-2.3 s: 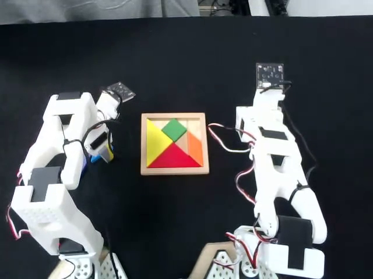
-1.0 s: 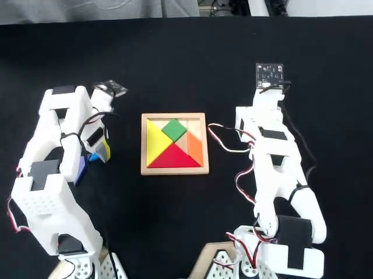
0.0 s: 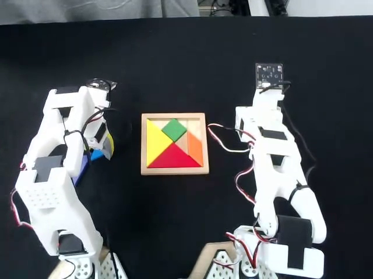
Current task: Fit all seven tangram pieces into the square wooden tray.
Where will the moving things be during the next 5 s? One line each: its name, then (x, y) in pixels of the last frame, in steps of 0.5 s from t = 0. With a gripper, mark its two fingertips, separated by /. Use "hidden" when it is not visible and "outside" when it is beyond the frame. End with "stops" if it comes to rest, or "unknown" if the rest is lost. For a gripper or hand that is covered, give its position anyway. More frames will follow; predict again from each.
small blue triangle: (96, 153) hidden hidden hidden hidden (161, 123) stops
left gripper: (110, 159)/(89, 151) (128, 143)/(113, 135) (153, 131)/(143, 121) (163, 130)/(155, 118) (163, 133)/(154, 118) (144, 126)/(139, 117) (145, 130)/(141, 120) (147, 123)/(141, 115) (137, 115)/(125, 107) (87, 128)/(65, 117) (80, 162)/(60, 149)

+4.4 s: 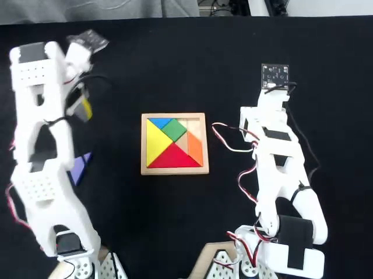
purple triangle: (78, 166) (78, 166) (78, 166) (78, 166) (78, 166) (78, 166) (78, 166) (79, 167) (86, 157) (126, 131) (182, 118)
left gripper: (89, 121)/(66, 110) (81, 155)/(61, 143) (83, 162)/(59, 157) (91, 162)/(62, 159) (94, 167)/(66, 162) (94, 171)/(68, 163) (94, 172)/(68, 164) (91, 173)/(69, 165) (94, 164)/(76, 155) (129, 140)/(119, 127) (179, 126)/(177, 110)
right gripper: (260, 149)/(267, 149) (260, 149)/(267, 149) (260, 149)/(267, 149) (260, 149)/(267, 149) (260, 149)/(267, 149) (260, 149)/(267, 149) (260, 149)/(267, 149) (260, 149)/(267, 149) (260, 149)/(267, 149) (264, 149)/(271, 149) (274, 150)/(281, 151)

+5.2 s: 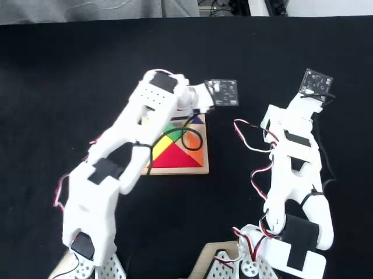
purple triangle: (191, 119) (195, 128) (195, 127) (195, 126) (195, 125) (194, 124) stops
left gripper: (187, 126)/(186, 109) (194, 138)/(192, 120) (180, 131)/(177, 120) (181, 131)/(177, 120) (185, 126)/(178, 118) (196, 124)/(186, 115) (208, 126)/(194, 116) (204, 116)/(191, 108) (160, 91)/(147, 87) (86, 97)/(76, 97) (79, 129)/(70, 130)
right gripper: (277, 150)/(284, 152) (277, 150)/(284, 152) (277, 150)/(284, 152) (277, 150)/(284, 152) (277, 150)/(284, 152) (277, 149)/(284, 152) (277, 148)/(284, 151) (276, 148)/(283, 150) (264, 147)/(271, 148) (243, 144)/(250, 143) (228, 140)/(234, 139)

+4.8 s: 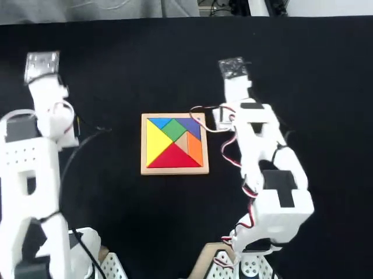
left gripper: (76, 125)/(68, 125) (82, 136)/(74, 137) (83, 141)/(76, 143) (79, 139)/(72, 142) (79, 138)/(73, 140) (81, 136)/(75, 139) (70, 127)/(65, 128) (51, 112)/(46, 112) (63, 116)/(59, 116) (81, 127)/(76, 127) (87, 148)/(83, 149)
right gripper: (231, 140)/(238, 139) (223, 140)/(229, 138) (217, 139)/(223, 138) (212, 141)/(218, 139) (214, 142)/(220, 139) (229, 136)/(235, 134) (246, 132)/(251, 130) (263, 129)/(268, 128) (260, 134)/(270, 131) (252, 144)/(267, 141) (250, 171)/(259, 169)

